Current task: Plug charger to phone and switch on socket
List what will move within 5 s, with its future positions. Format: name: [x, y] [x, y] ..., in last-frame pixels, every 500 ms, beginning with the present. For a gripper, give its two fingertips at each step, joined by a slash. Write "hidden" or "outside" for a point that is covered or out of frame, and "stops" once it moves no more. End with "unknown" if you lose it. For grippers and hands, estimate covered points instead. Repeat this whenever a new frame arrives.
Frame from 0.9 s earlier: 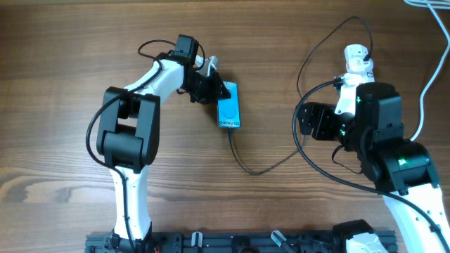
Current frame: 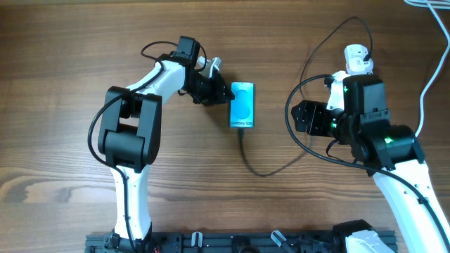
robot's left gripper: [228, 101]/[234, 99] [224, 108]/[229, 105] [191, 91]/[200, 88] [184, 102]/[197, 99] [183, 102]/[197, 99] [183, 102]/[197, 99] [168, 90]/[176, 88] [83, 193]/[92, 193] [88, 202]/[129, 196] stops
robot's right gripper: [294, 110]/[321, 113] [324, 106]/[326, 107] [386, 76]/[386, 76] [377, 70]/[377, 70] [377, 69]/[377, 69] [371, 73]/[371, 73] [407, 43]/[407, 44] outside [409, 203]/[434, 229] [361, 140]/[356, 167] [373, 116]/[370, 137]

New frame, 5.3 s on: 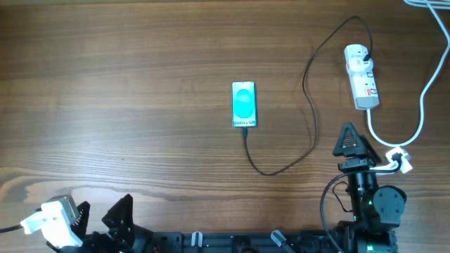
robot's left gripper: [90, 202]/[130, 196] [90, 202]/[130, 196] [90, 202]/[130, 196] [98, 188]/[136, 181] [131, 138]/[165, 139] [131, 133]/[166, 136] [127, 134]/[162, 135] [125, 134]/[160, 135] stops
robot's right gripper: [346, 123]/[360, 135] [334, 126]/[367, 129] stops

